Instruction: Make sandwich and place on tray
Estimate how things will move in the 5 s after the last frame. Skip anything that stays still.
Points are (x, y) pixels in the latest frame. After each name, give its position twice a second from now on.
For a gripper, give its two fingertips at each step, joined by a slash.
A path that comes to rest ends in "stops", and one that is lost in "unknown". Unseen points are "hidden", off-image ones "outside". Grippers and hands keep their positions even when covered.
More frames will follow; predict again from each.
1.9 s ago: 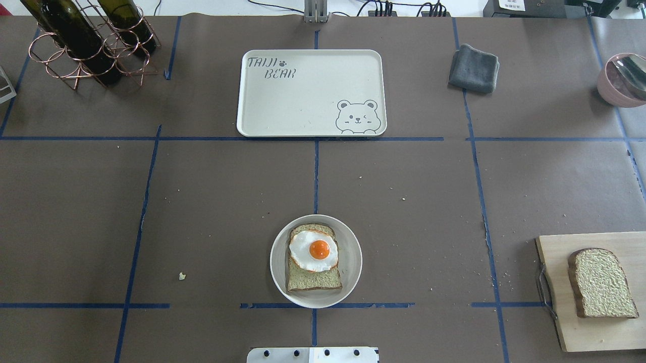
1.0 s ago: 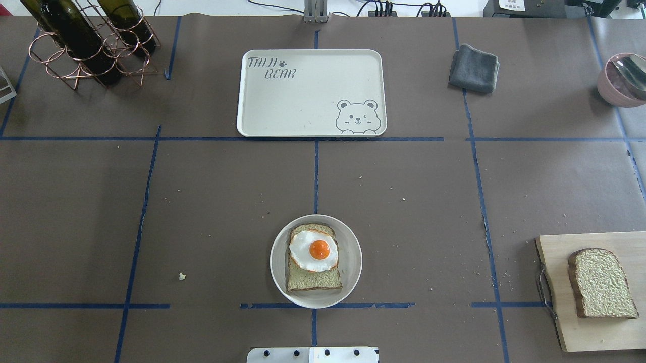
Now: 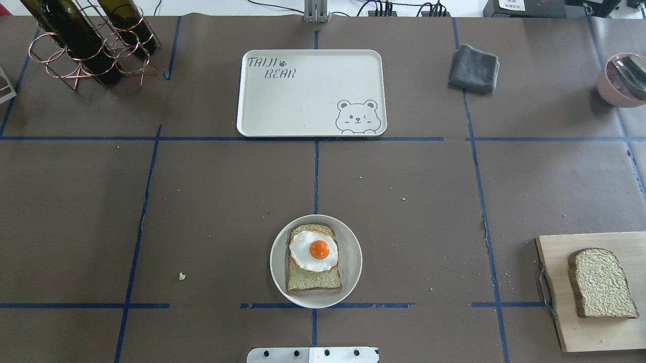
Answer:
plain bread slice: (603, 283) (603, 283) (603, 283) (602, 284) (601, 285) (600, 287) (599, 290) (592, 289) (545, 246) (452, 201) (353, 220)
robot's right gripper: outside (645, 219)/outside (621, 243)/outside (596, 257)/(623, 254) (594, 264)/(619, 260) (610, 268)/(614, 268) (615, 271)/(616, 270) (607, 266)/(607, 265) (582, 229)/(582, 229) (475, 170)/(476, 170) (366, 194)/(367, 194)

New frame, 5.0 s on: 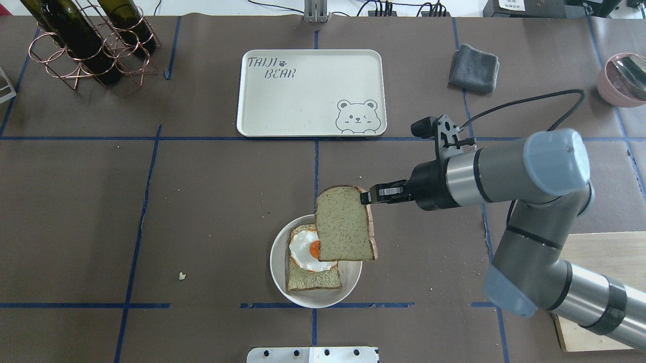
plain bread slice: (345, 224) (313, 256) stops
robot's left gripper: outside outside outside outside outside outside outside outside outside outside (23, 101)/(49, 118)
robot's right gripper: (360, 200)/(361, 200) (323, 237)/(323, 237) (319, 234)/(320, 234) (328, 233)/(329, 233) (331, 231)/(333, 231) (332, 211)/(362, 209) (388, 167)/(426, 167) (471, 142)/(510, 132) (614, 152)/outside outside outside

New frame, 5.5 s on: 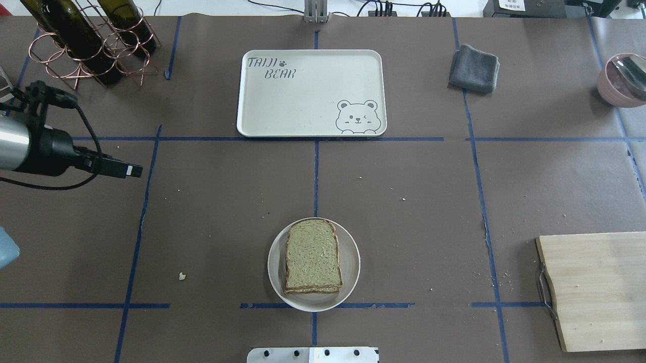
plain bread slice: (312, 255) (312, 255) (312, 255) (312, 255) (313, 256) (317, 260) (310, 219) (303, 173) (308, 132) (314, 92) (319, 72)
round white plate: (314, 264) (314, 264) (314, 264) (314, 264) (315, 265) (317, 264) (311, 223) (304, 178) (306, 139) (310, 104) (311, 86)
bread slice with egg: (312, 262) (312, 262) (312, 262) (312, 262) (313, 263) (316, 262) (310, 222) (303, 178) (306, 140) (310, 106) (313, 88)
robot's left gripper: (114, 161)/(141, 172) (165, 201)/(197, 204) (231, 233)/(260, 232) (259, 253)/(277, 252) (270, 264)/(281, 264) (277, 266)/(278, 266) (278, 249)/(279, 249) (265, 196)/(266, 195) (274, 126)/(275, 125) (279, 97)/(280, 96) (273, 94)/(283, 89)

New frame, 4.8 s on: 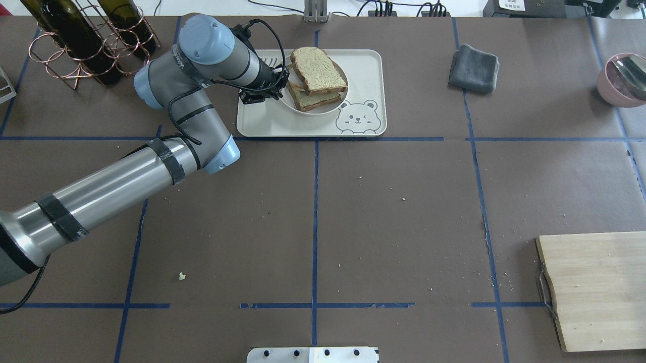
robot's left gripper: (278, 96)/(281, 94) (250, 92)/(275, 81) (154, 103)/(192, 98) outside/(21, 105) outside outside outside outside outside outside outside

